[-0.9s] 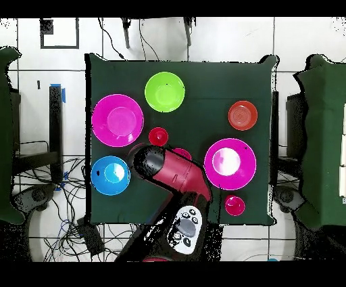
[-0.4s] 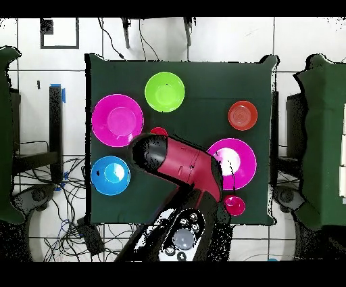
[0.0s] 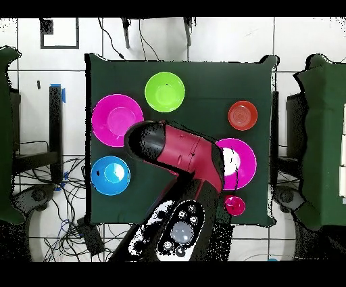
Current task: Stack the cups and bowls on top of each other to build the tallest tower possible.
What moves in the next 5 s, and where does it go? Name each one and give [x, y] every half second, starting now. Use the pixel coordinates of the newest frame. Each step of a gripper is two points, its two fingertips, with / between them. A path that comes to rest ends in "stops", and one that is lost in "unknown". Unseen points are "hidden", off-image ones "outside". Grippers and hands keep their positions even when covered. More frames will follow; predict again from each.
gripper: [181, 135]/[181, 135] [189, 119]/[189, 119] [202, 101]/[202, 101] [201, 95]/[201, 95] [192, 95]/[192, 95] [182, 96]/[182, 96] [174, 98]/[174, 98] [166, 100]/[166, 100] [163, 98]/[163, 98] stops

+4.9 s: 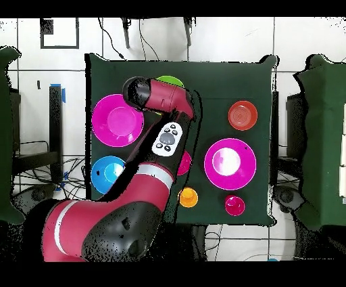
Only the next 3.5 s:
gripper: [163, 97]/[163, 97] [162, 97]/[162, 97] [162, 97]/[162, 97] [162, 94]/[162, 94] [166, 92]/[166, 92] [167, 86]/[174, 94] [167, 83]/[174, 91] [167, 74]/[174, 83]

